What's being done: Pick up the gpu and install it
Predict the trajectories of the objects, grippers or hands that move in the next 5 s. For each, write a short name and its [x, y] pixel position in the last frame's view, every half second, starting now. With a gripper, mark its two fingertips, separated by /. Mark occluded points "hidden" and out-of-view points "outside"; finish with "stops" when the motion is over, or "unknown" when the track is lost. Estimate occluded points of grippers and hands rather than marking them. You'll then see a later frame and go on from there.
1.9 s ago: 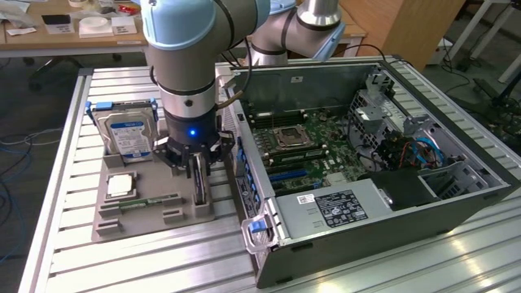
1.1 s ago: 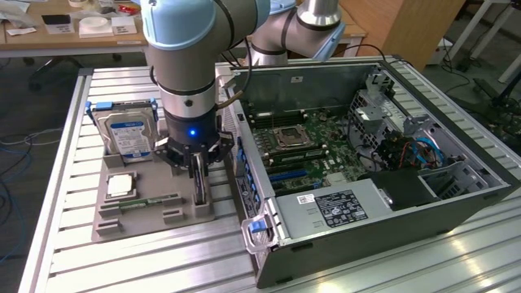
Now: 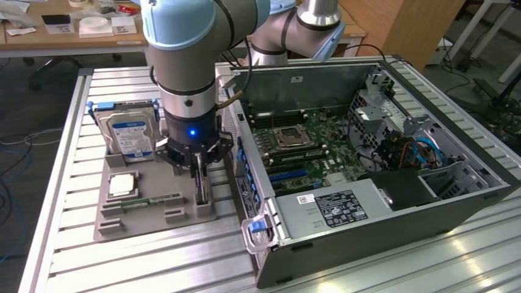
graphics card: [199, 173] [199, 173] [200, 173] [200, 173] [200, 173] [200, 173] [200, 173] [200, 171] [199, 167] [198, 162] [197, 156]
gripper: [204, 172]/[195, 173] [204, 172]/[195, 173] [203, 172]/[195, 174] [203, 172]/[195, 174] [203, 172]/[195, 174] [203, 172]/[195, 174] [203, 171]/[194, 173] [203, 169]/[194, 170] [203, 166]/[194, 167] [202, 161]/[193, 163] [202, 156]/[193, 157]

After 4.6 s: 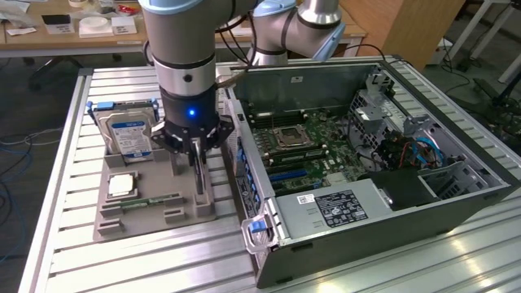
graphics card: [198, 161] [197, 155] [197, 147] [195, 139] [195, 130] [194, 123] [194, 118] [194, 115] [193, 112] [193, 109] [193, 106]
gripper: [202, 161]/[193, 162] [202, 155]/[192, 156] [201, 148]/[191, 149] [200, 140]/[190, 141] [200, 131]/[189, 132] [199, 123]/[188, 124] [199, 117]/[188, 118] [198, 114]/[187, 115] [198, 114]/[187, 115] [198, 109]/[187, 110] [198, 106]/[186, 107]

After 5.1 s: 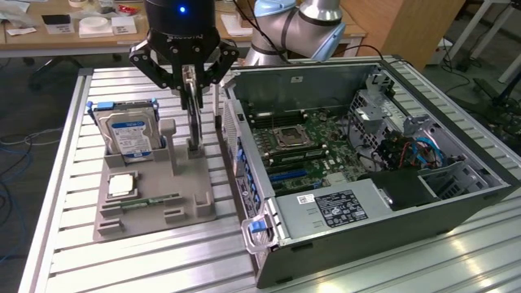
graphics card: [193, 106] [195, 104] [197, 103] [199, 101] [201, 100] [206, 97] [216, 96] [226, 94] [239, 94] [252, 94] [264, 93]
gripper: [198, 106]/[186, 107] [198, 105]/[186, 106] [197, 103]/[186, 104] [199, 103]/[187, 104] [205, 101]/[193, 102] [209, 98]/[198, 99] [218, 97]/[206, 98] [228, 95]/[217, 96] [240, 94]/[229, 95] [253, 92]/[242, 93] [266, 90]/[256, 91]

